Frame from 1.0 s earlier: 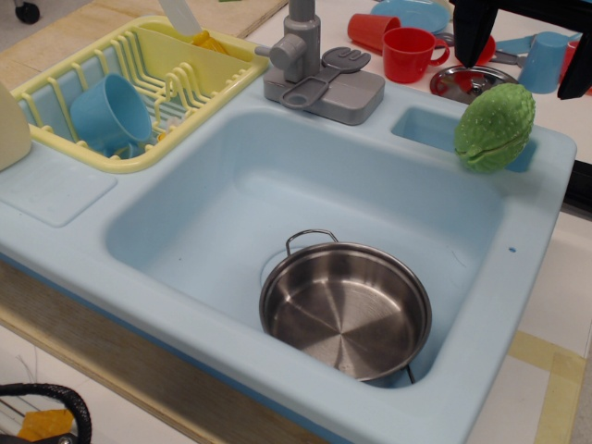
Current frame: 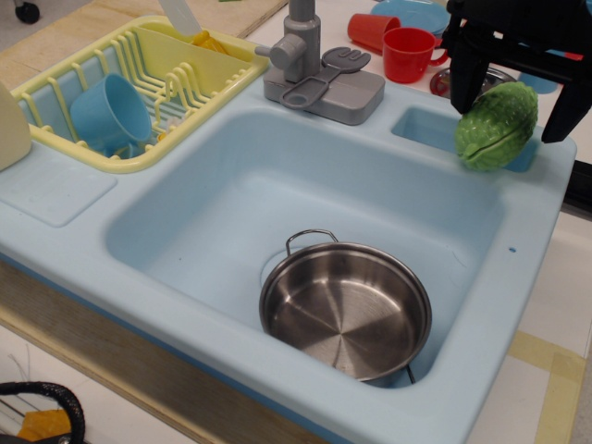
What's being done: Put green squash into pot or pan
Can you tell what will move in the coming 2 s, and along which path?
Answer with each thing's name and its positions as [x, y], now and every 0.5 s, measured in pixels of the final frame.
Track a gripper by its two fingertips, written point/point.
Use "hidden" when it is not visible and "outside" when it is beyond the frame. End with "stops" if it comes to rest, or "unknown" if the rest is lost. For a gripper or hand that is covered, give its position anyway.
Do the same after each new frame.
bumpy green squash: [497, 127] [505, 131] [489, 138] [443, 174] [370, 248]
black robot gripper: [462, 112]/[549, 142] [463, 127]/[544, 149] [450, 133]/[528, 156] [398, 171]/[490, 192] [321, 247]/[421, 262]

